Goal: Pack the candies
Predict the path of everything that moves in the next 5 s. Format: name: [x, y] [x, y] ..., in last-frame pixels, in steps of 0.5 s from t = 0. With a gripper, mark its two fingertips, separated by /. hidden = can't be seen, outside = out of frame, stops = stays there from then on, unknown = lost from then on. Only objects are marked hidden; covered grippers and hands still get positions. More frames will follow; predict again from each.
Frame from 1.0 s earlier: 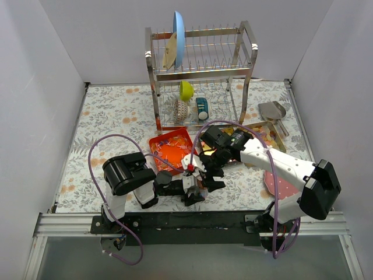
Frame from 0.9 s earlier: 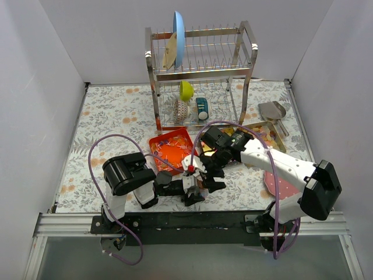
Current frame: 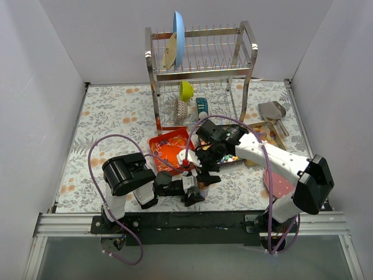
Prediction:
robot's right gripper: [204, 186]/[197, 168] [210, 191]/[201, 174] [226, 192]/[220, 174] [203, 185]/[194, 168] [210, 189]/[200, 172] [228, 198]/[220, 180] [203, 182]/[195, 165] [208, 187]/[199, 170] [220, 194]/[212, 177] [213, 184]/[206, 166] [206, 182]/[198, 167]

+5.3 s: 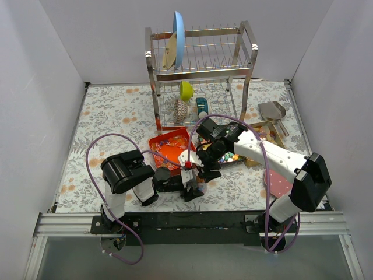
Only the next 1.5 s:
robot's left gripper: [201, 180]/[204, 193] [201, 180]/[204, 193] [192, 167]/[199, 188] [173, 159]/[182, 180]
robot's right gripper: [204, 182]/[197, 169] [201, 182]/[200, 168] [203, 175]/[205, 156] [223, 146]/[238, 132]

